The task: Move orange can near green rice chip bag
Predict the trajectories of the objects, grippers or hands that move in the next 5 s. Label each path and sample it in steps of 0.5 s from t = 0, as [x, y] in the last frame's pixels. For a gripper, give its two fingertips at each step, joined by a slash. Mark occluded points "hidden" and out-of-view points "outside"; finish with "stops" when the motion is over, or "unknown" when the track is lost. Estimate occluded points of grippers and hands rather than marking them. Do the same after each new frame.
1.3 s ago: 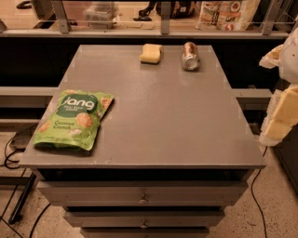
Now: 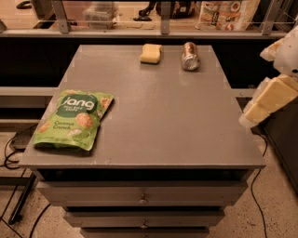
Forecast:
robot gripper with yellow fingers: [244, 123]/[245, 112] [234, 110]/[236, 99] [223, 99]/[226, 88] [211, 87]/[215, 78] [202, 76]/[206, 69] [194, 69]/[199, 63] [186, 66]/[191, 60] [177, 64]/[183, 58] [173, 61]/[179, 55] [173, 60]/[181, 53] [181, 60]/[189, 52]

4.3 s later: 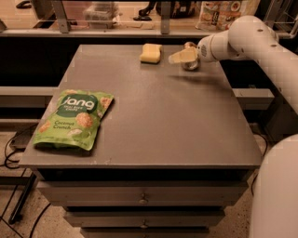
orange can: [190, 56] [192, 54] [189, 49] [183, 41] [176, 31] [161, 39] [146, 47] [131, 60] [122, 77] [118, 85] [121, 83]
robot gripper with yellow fingers: [171, 60]/[178, 54] [179, 60]/[186, 52] [181, 55]/[188, 46] [178, 47]/[185, 37] [172, 39]/[177, 28] [159, 47]/[164, 36] [146, 55]/[151, 44] [133, 68]/[138, 56] [123, 86]/[128, 73] [117, 98]/[124, 81] [113, 106]/[125, 77]

